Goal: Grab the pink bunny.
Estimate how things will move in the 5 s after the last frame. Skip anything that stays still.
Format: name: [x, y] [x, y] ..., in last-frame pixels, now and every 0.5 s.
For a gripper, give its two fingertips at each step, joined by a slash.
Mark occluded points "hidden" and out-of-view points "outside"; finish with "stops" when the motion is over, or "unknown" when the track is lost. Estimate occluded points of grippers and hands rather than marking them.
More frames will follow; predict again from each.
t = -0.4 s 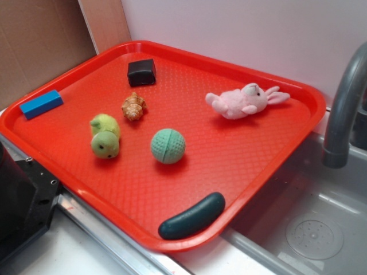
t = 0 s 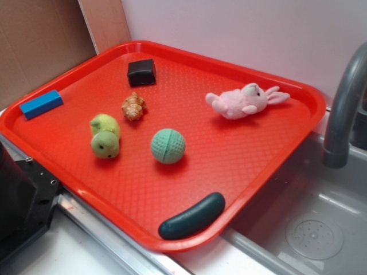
pink plush bunny: [245, 102] [245, 102] [245, 102] [245, 102] [245, 102] [245, 102] [247, 100] [236, 87] [185, 51] [120, 37] [93, 44]
black robot gripper: outside outside [97, 41]/[75, 21] [123, 51]/[101, 29] [195, 82]/[174, 56] [230, 107]/[209, 79] [253, 119]/[236, 95] [240, 102]/[229, 83] [185, 68]/[174, 52] [131, 48]/[109, 36] [115, 46]/[75, 37]

